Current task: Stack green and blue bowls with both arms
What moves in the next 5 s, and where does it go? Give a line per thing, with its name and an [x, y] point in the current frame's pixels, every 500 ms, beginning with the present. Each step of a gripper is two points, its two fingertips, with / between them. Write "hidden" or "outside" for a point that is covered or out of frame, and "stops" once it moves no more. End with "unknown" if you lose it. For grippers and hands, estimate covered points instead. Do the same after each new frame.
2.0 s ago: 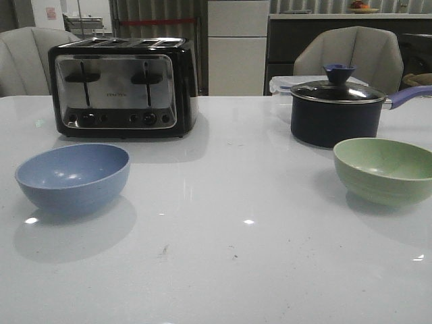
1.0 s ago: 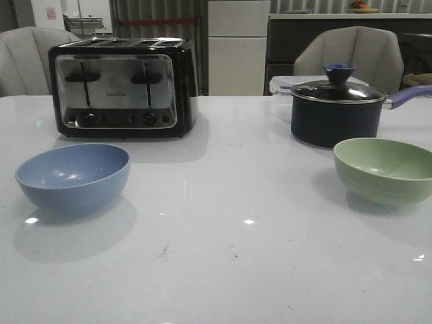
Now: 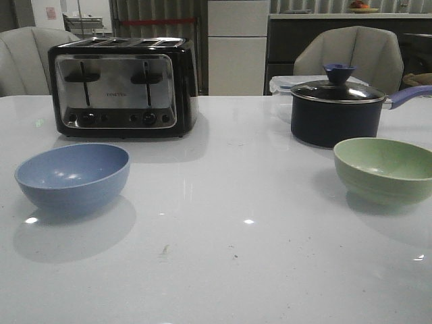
green bowl: [385, 171] [385, 171] [385, 171] [385, 171] [385, 171] [377, 166] [258, 158] [213, 203] [213, 211] stops
robot's right gripper: outside outside outside outside [412, 175]/outside [419, 165]/outside [296, 143]/[309, 143] [251, 204]/[266, 202] [253, 146]/[283, 140] [379, 108]/[412, 100] outside

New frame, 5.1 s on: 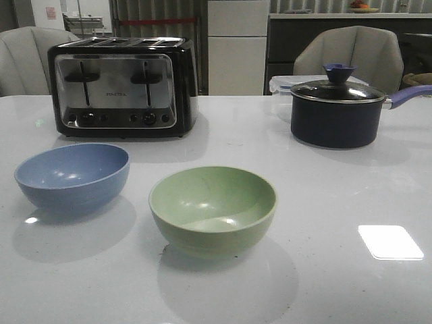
blue bowl: [73, 179] [73, 179] [72, 179] [72, 164] [111, 118] [200, 128] [214, 172] [209, 191] [210, 193] stops
robot's left gripper: outside outside/[5, 129] [15, 177]/[51, 178] [32, 181]/[41, 181] [81, 96]/[89, 97] [168, 123]/[176, 125] [175, 159]/[183, 162] [174, 178]/[184, 182] [166, 134]/[194, 143] [80, 10]/[112, 12] outside

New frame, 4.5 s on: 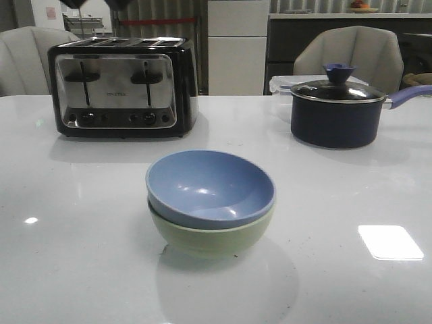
robot's left gripper: [83, 13]/[115, 15] outside outside outside outside outside outside outside stops

